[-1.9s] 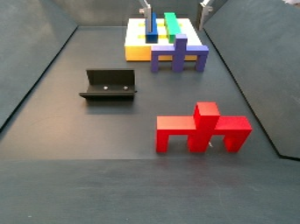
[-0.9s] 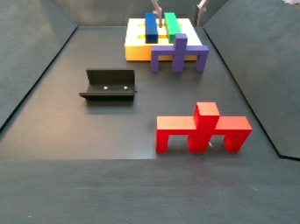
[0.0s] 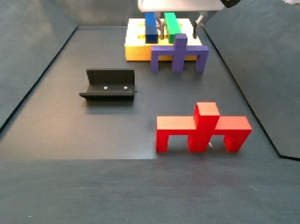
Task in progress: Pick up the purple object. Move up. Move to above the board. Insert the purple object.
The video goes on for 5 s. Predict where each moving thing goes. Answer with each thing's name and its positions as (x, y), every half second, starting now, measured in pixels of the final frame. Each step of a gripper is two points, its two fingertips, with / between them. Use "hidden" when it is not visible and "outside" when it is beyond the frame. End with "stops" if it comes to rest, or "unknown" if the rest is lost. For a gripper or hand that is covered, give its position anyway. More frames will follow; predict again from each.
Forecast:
purple three-legged block: (179, 53) (179, 53) (179, 52) (179, 51) (179, 48) (178, 45) (181, 28) (187, 0) hidden hidden hidden
gripper: (162, 37)/(193, 37) (163, 42)/(194, 40) (172, 42)/(186, 41) (173, 41)/(187, 40) (172, 39)/(185, 39) (172, 39)/(185, 38) (174, 13)/(188, 13) outside outside outside outside

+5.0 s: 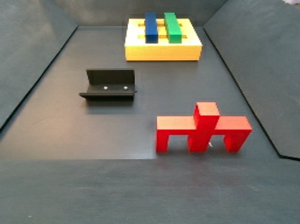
purple three-legged block: hidden (159, 3) (161, 5) (162, 6) (163, 8) (162, 9) (161, 11) stops
gripper: outside outside outside outside outside outside outside (153, 0)/outside stops

